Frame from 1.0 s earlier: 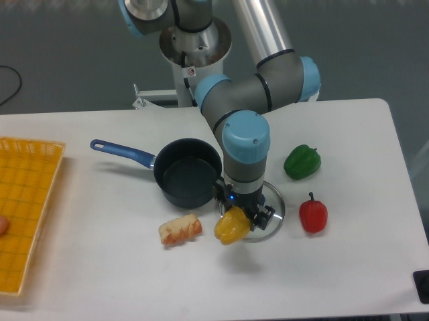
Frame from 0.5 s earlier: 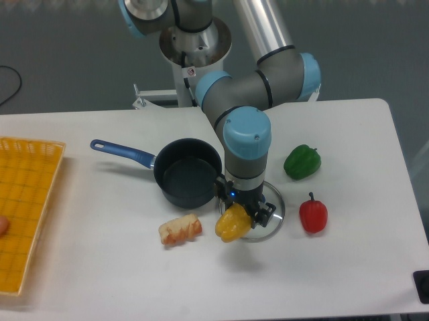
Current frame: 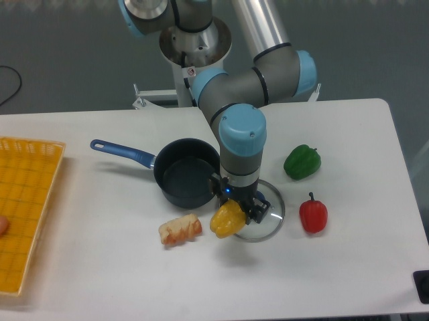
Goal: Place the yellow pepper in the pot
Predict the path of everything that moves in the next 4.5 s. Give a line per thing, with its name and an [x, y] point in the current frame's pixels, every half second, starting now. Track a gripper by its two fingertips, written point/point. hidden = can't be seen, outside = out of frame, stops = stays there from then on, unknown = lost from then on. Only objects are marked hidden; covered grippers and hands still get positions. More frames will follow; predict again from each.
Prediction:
yellow pepper: [228, 219] [207, 208] [185, 193] [177, 180] [176, 177] [178, 176] [177, 177] [181, 178] [190, 178] [195, 179]
gripper: [245, 220]/[229, 210] [223, 210]/[208, 199] [198, 192]/[185, 180] [193, 180]/[181, 168] [194, 177]/[182, 164] [196, 176]/[184, 162] [194, 179]/[182, 165] [195, 179]/[182, 163] [199, 183]/[180, 160] [203, 187]/[180, 163]

